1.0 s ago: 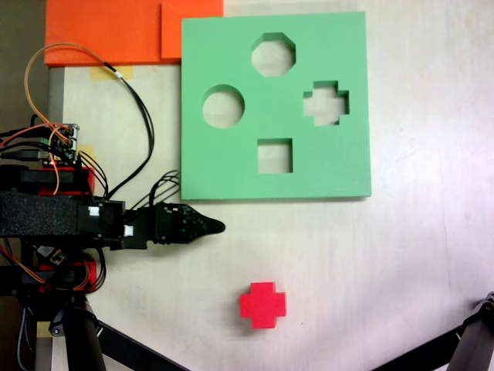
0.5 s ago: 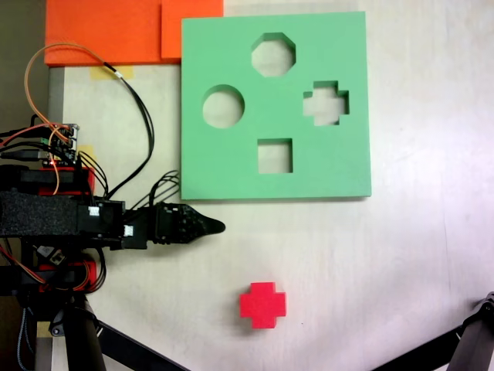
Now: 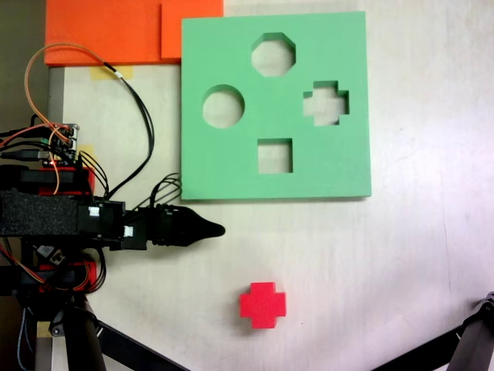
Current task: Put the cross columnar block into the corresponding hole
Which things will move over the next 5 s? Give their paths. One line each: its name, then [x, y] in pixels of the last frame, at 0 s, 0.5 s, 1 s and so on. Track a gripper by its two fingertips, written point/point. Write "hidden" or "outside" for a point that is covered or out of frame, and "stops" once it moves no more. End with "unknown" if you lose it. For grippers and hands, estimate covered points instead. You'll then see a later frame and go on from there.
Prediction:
red cross-shaped block: [263, 305] [263, 305] [263, 305] [263, 305] [263, 305] [263, 305] [264, 303] [261, 302] [262, 278] [274, 213] [284, 152]
black robot gripper: [222, 229]/[225, 230] [205, 230]/[206, 271] [182, 226]/[181, 281] [219, 243]/[216, 307] [251, 265]/[247, 332] [262, 279]/[259, 348] [265, 283]/[262, 341] [263, 282]/[260, 324] [262, 257]/[258, 300] [267, 189]/[264, 238] [279, 126]/[278, 177]

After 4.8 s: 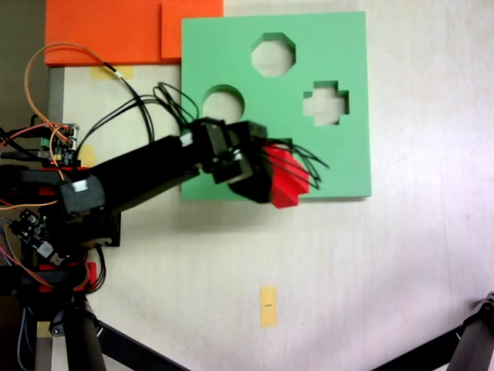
red cross-shaped block: [281, 174] [288, 120] [313, 105] [323, 94] [328, 92] [329, 93] [329, 94] [328, 97] stops
black robot gripper: [270, 148]/[267, 200] [293, 91]/[296, 141] [316, 80]/[322, 128] [324, 70]/[331, 117] [330, 68]/[337, 114] [331, 69]/[338, 115] [332, 72]/[338, 117] [320, 77]/[327, 135] [290, 90]/[308, 158] [264, 123]/[285, 178] [246, 168]/[260, 201]

